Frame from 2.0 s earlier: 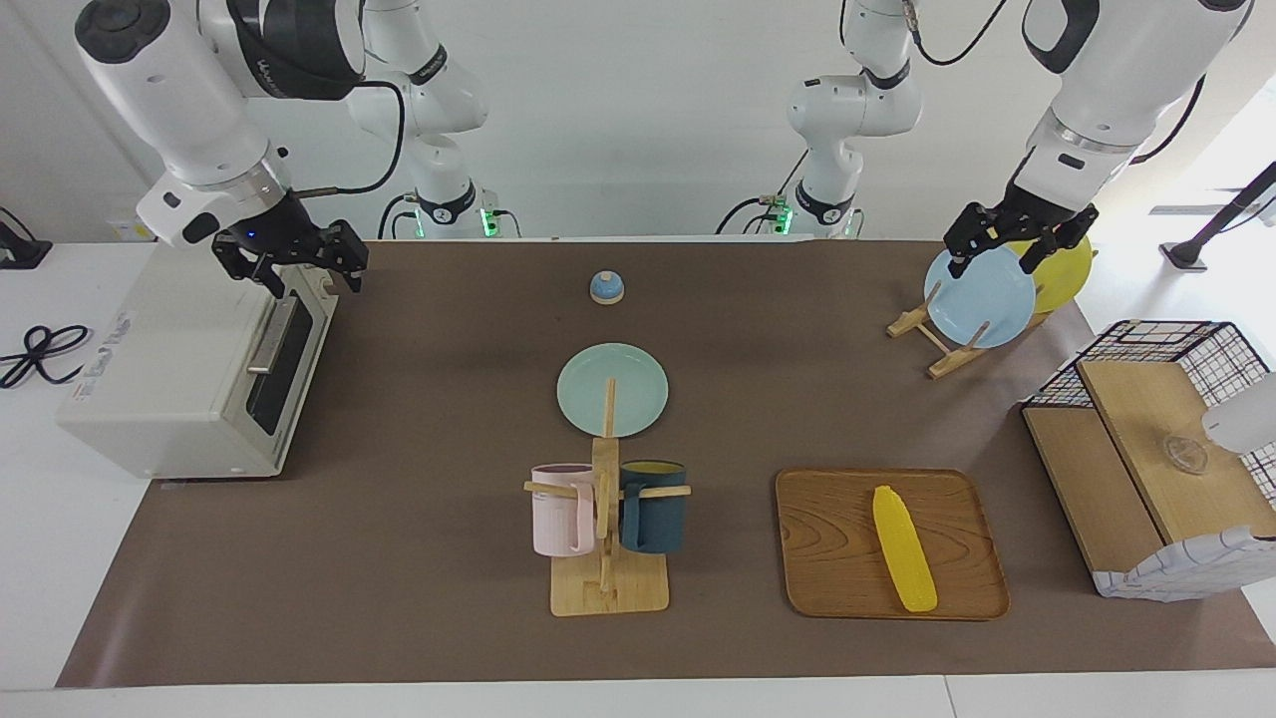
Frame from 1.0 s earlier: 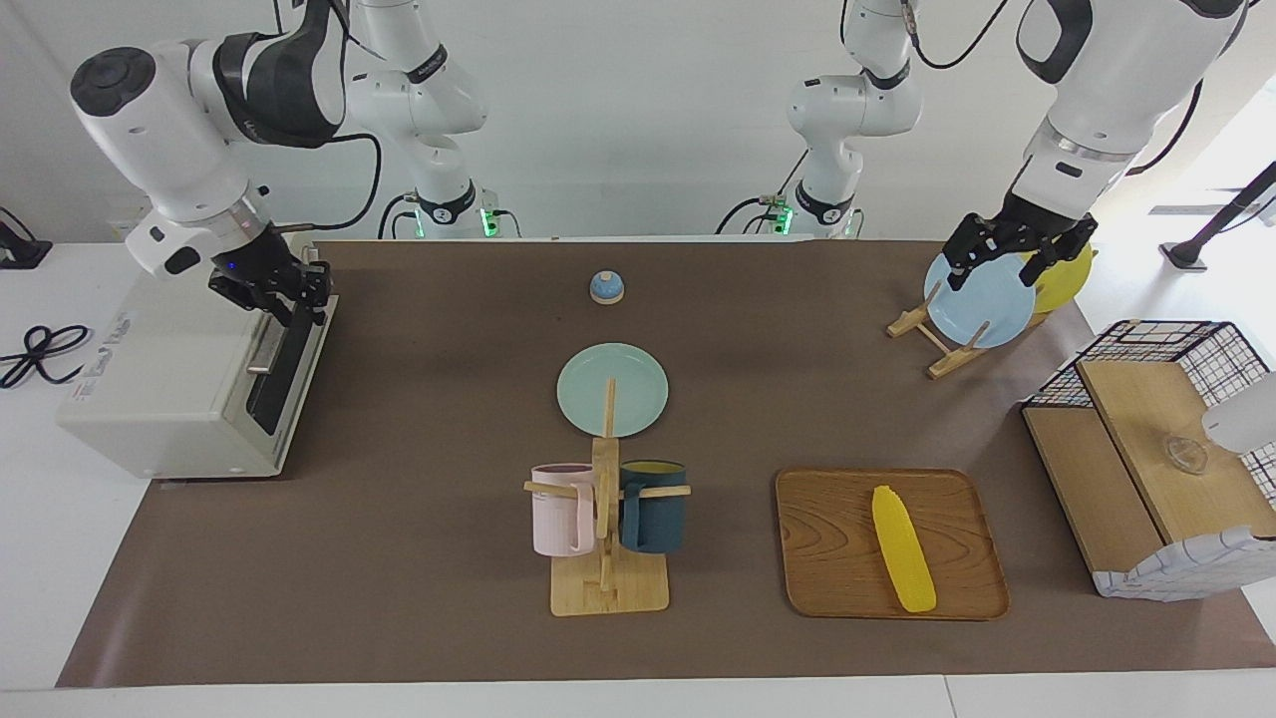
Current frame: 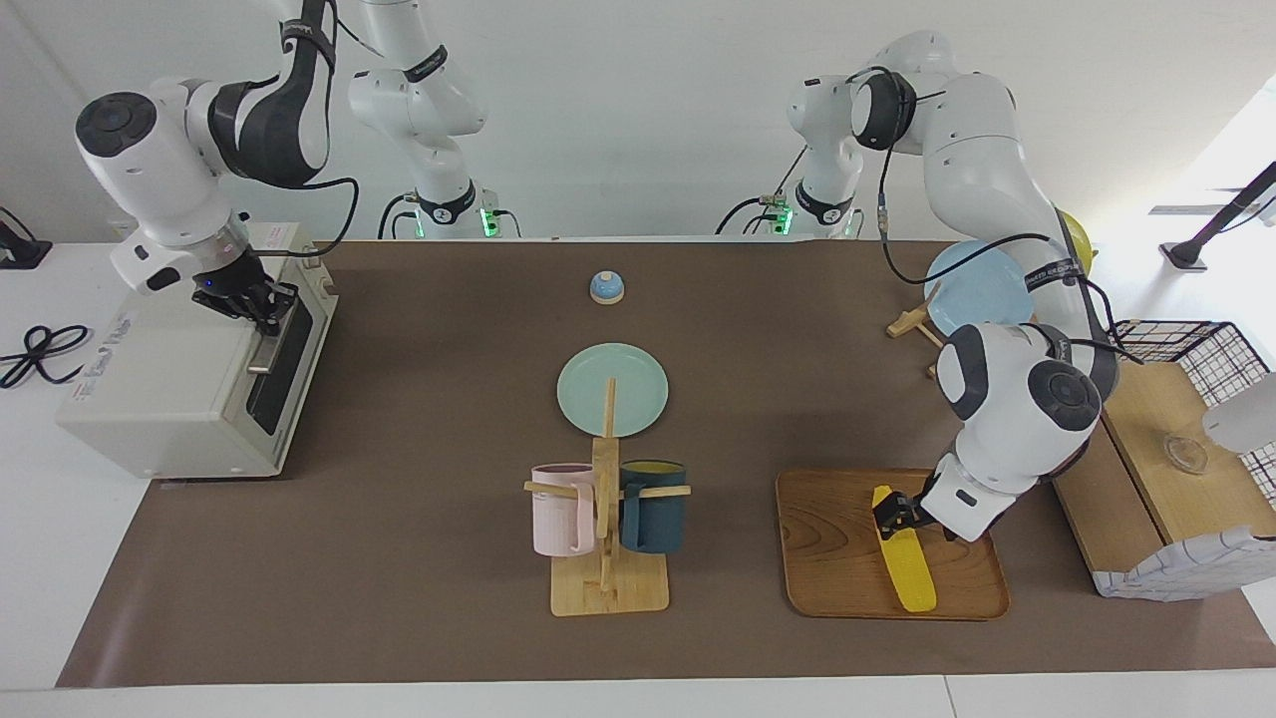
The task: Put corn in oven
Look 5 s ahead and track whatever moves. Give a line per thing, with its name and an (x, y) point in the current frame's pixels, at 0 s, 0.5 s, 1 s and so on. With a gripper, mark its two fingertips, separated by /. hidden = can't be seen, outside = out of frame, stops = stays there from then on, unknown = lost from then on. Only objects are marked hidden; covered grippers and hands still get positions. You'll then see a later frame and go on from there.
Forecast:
yellow corn cob: (903, 548) (903, 548) (897, 548) (839, 464) (682, 381) (620, 379) (611, 384) stops
toaster oven door with glass window: (289, 369) (292, 369) (315, 378) (341, 389) stops
robot's left gripper: (884, 535)/(944, 535) (864, 552)/(922, 554) (876, 558)/(911, 560) (832, 483)/(868, 482) (652, 373)/(685, 373) (594, 377)/(625, 379) (595, 385)/(644, 387) (739, 372)/(797, 369) (900, 362)/(961, 355) (913, 274)/(976, 267) (920, 280)/(982, 273)
robot's right gripper: (272, 329)/(272, 330) (279, 331)/(280, 331) (357, 362)/(358, 362) (394, 404)/(395, 404) (406, 423)/(407, 423) (439, 420)/(440, 420) (489, 404)/(499, 404) (545, 389)/(566, 390) (662, 400)/(683, 403) (657, 402)/(680, 405) (657, 400)/(665, 401)

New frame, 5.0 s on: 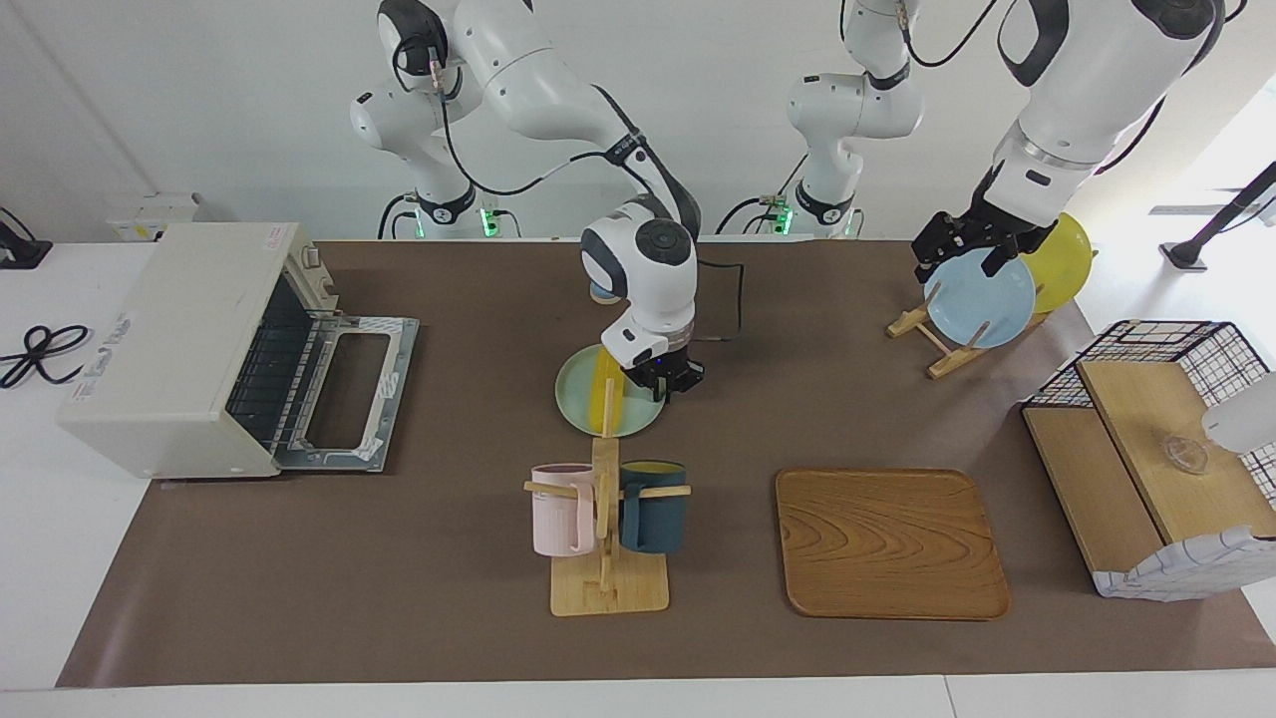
yellow corn cob: (606, 387) (576, 389) (464, 385) (348, 381) (257, 373) (259, 371) (267, 369) (277, 361) stops
light green plate: (610, 389) (587, 391) (478, 388) (365, 384) (271, 376) (275, 373) stops
robot's left gripper: (921, 279)/(983, 272) (909, 286)/(971, 280) (917, 287)/(978, 280) (928, 289)/(993, 285) (928, 293)/(994, 289) (929, 294)/(996, 290) (936, 295)/(1002, 290) stops
robot's right gripper: (655, 400)/(667, 401) (639, 389)/(640, 389) (550, 389)/(552, 390) (409, 376)/(411, 377) (321, 363)/(323, 363) (327, 366)/(329, 366) (327, 367)/(330, 367) (322, 368)/(340, 369) (336, 365)/(357, 366) (408, 400)/(409, 400) (421, 408)/(421, 408)

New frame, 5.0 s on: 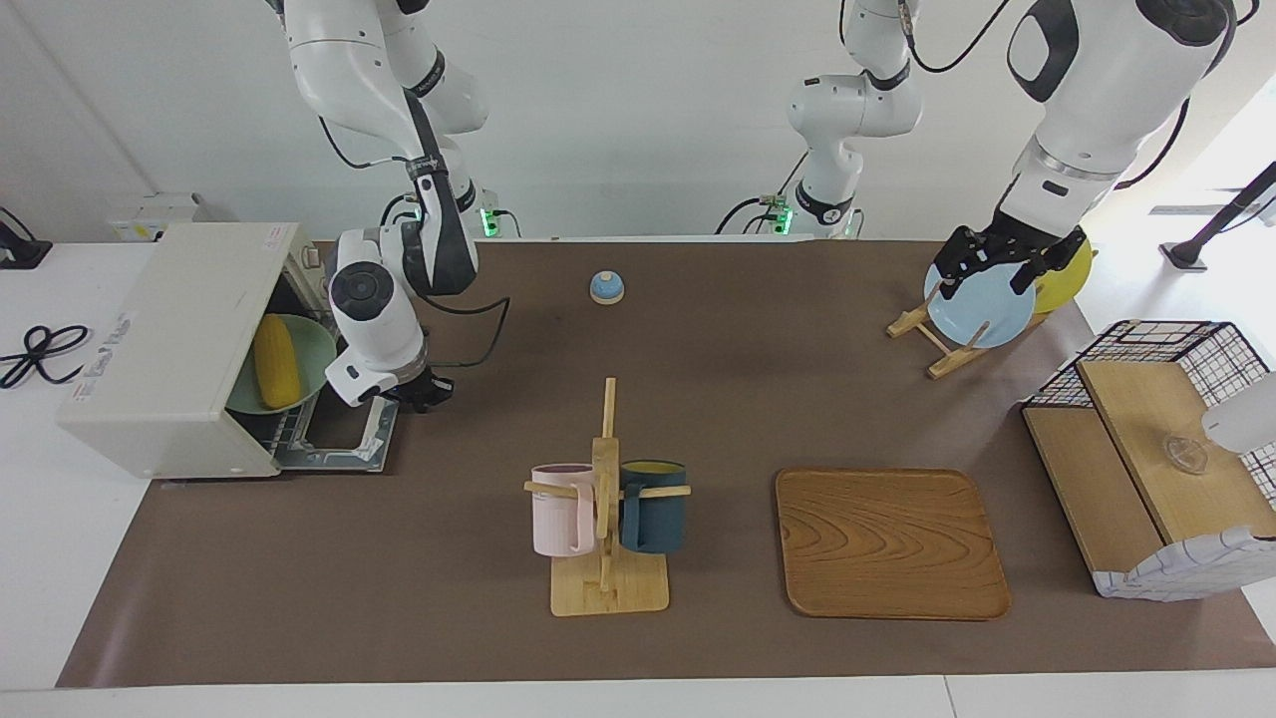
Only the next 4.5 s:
toaster oven door with glass window: (349, 393) (349, 393) (329, 385) (308, 377) (289, 369) stops
robot's right gripper: (421, 408)/(421, 408) (411, 395)/(412, 395) (400, 385)/(401, 385) (333, 345)/(333, 345) (277, 327)/(277, 327) (269, 291)/(286, 291) (293, 295)/(348, 289) (282, 292)/(352, 286) (293, 288)/(365, 285) unknown

